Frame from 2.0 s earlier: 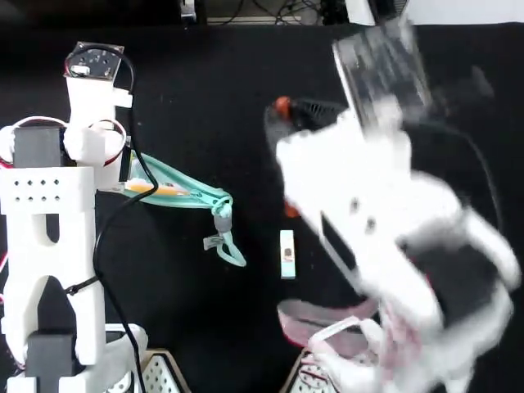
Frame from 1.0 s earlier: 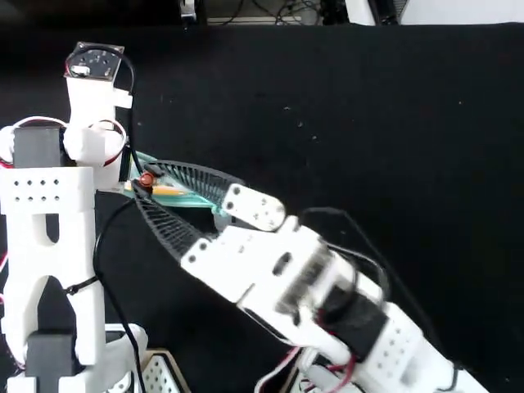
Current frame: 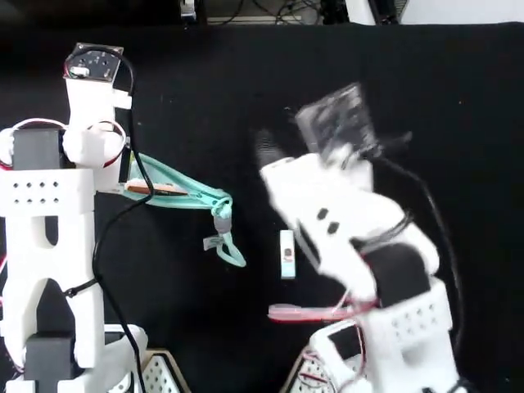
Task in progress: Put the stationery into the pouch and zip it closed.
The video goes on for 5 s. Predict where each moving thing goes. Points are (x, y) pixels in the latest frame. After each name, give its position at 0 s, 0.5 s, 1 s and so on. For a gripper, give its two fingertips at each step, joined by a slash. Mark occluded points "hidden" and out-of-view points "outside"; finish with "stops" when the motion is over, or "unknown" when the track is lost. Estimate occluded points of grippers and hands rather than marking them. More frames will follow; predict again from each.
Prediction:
white and blue eraser: (287, 255) (287, 253) (286, 251) (286, 249) (274, 187) (205, 170) (162, 179) (167, 189) hidden hidden hidden
right gripper: (261, 131)/(298, 119) (266, 169)/(296, 159) (271, 207)/(294, 199) (276, 245)/(292, 240) (257, 179)/(278, 169) (185, 166)/(203, 146) (143, 183)/(156, 157) (163, 205)/(181, 173) (193, 213)/(219, 179) (214, 206)/(233, 185) (212, 213)/(233, 187)

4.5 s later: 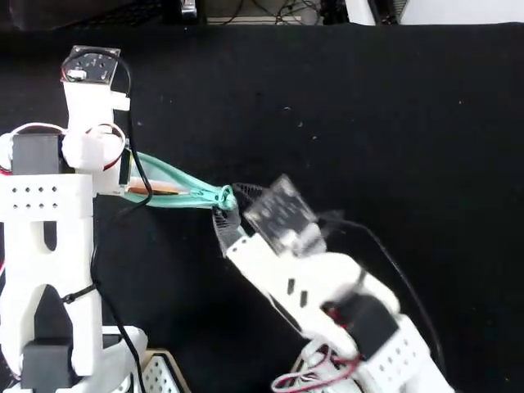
mint-trimmed clear zipper pouch: (166, 183) (166, 184) (166, 184) (166, 185) (164, 182) (153, 169) (144, 168) (152, 171) (171, 171) (190, 172) (193, 171)
red and black pen: (158, 189) (158, 189) (158, 190) (158, 190) (157, 191) hidden (145, 201) hidden hidden hidden hidden
left gripper: (120, 161)/(129, 161) (120, 161)/(129, 161) (120, 161)/(129, 161) (120, 161)/(129, 161) (119, 158)/(130, 158) (115, 142)/(135, 139) (84, 130)/(121, 126) (66, 140)/(115, 137) (69, 162)/(122, 162) (71, 184)/(130, 187) (105, 179)/(156, 189)
right gripper: (214, 206)/(233, 185) (212, 213)/(233, 187) (211, 220)/(232, 189) (213, 220)/(232, 192) (214, 205)/(228, 189) (191, 161)/(203, 146) (181, 144)/(192, 129) (178, 150)/(189, 135) (174, 160)/(185, 145) (170, 171)/(180, 154) (169, 173)/(179, 156)

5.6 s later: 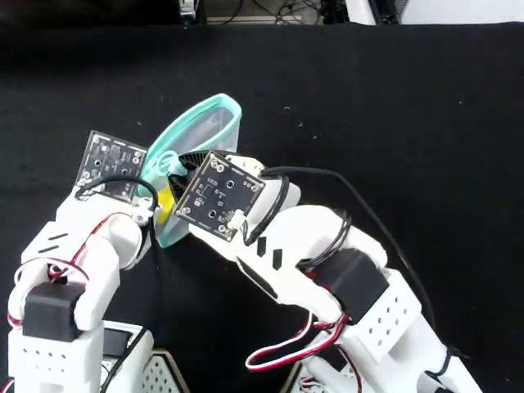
mint-trimmed clear zipper pouch: (192, 166) (192, 171) (188, 168) (185, 166) (181, 164) (177, 162) (177, 162) (174, 161) (172, 161) (176, 160) (182, 159)
left gripper: (138, 164)/(171, 181) (118, 180)/(166, 192) (129, 164)/(170, 179) (136, 174)/(166, 185) (144, 183)/(162, 192) (151, 193)/(158, 198) (151, 193)/(158, 198) (150, 192)/(156, 197) (148, 192)/(155, 196) (152, 192)/(159, 197) (156, 194)/(163, 199)
right gripper: (169, 173)/(178, 156) (169, 173)/(179, 156) (168, 174)/(178, 157) (177, 166)/(190, 147) (187, 158)/(202, 136) (196, 150)/(214, 125) (181, 164)/(195, 134) (161, 188)/(169, 159) (159, 174)/(167, 161) (173, 154)/(183, 143) (199, 124)/(210, 116)

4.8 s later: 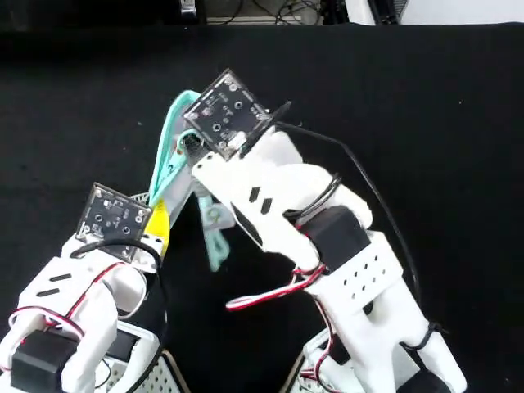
mint-trimmed clear zipper pouch: (178, 160) (188, 158) (201, 158) (209, 157) (212, 156) (212, 156) (212, 156) (187, 137) (174, 143) stops
red and black pen: hidden hidden hidden (222, 173) (225, 170) (225, 170) (225, 170) (208, 166) (186, 157) (182, 156) (182, 156)
white and blue eraser: hidden hidden hidden (198, 200) (201, 197) (201, 197) (201, 197) (190, 186) (168, 179) (163, 179) (163, 179)
left gripper: (155, 193)/(162, 198) (157, 194)/(165, 200) (152, 196)/(159, 199) (125, 195)/(145, 198) (72, 193)/(124, 196) (80, 194)/(127, 197) (84, 201)/(129, 203) (85, 204)/(129, 207) (96, 215)/(119, 219) (119, 225)/(129, 227) (132, 236)/(138, 238)
right gripper: (183, 139)/(195, 130) (223, 102)/(233, 94) (248, 88)/(262, 77) (259, 81)/(280, 67) (254, 81)/(287, 64) (220, 151)/(254, 127) (239, 164)/(271, 142) (227, 142)/(257, 125) (250, 185)/(274, 173) (286, 225)/(302, 216) (308, 241)/(318, 235)

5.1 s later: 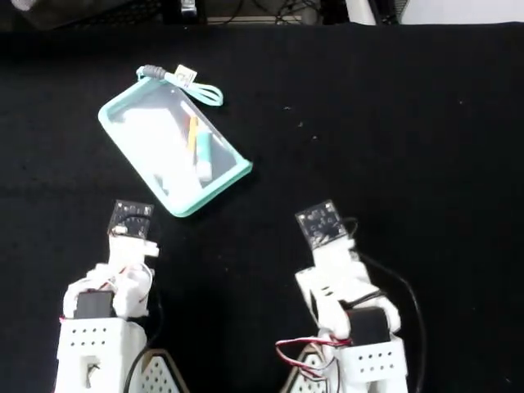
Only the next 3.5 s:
right gripper: (312, 243)/(321, 238) (330, 237)/(339, 235) stops

